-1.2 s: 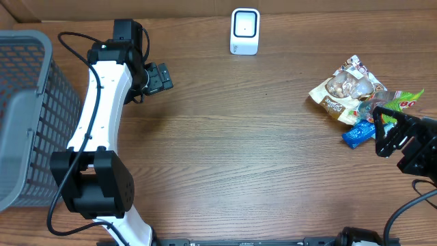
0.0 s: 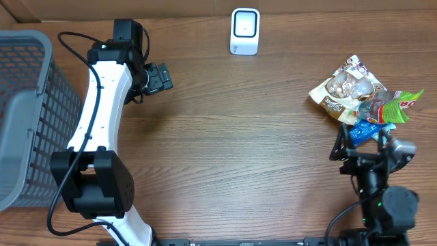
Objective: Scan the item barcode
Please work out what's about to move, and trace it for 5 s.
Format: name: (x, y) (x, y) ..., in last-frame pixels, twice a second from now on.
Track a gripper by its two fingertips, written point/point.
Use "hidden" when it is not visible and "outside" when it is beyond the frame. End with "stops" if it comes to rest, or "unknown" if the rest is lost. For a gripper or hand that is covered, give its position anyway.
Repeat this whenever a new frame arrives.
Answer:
robot's left gripper: (133, 97)/(165, 85) (133, 97)/(165, 85) (133, 97)/(165, 85) (133, 97)/(165, 85) (133, 97)/(165, 85) (135, 72)/(167, 60) (121, 67)/(158, 57) (120, 113)/(158, 108) (124, 134)/(162, 132) (124, 141)/(161, 139) (125, 145)/(161, 143)
robot's right gripper: (339, 127)/(376, 130) (330, 137)/(365, 139) stops

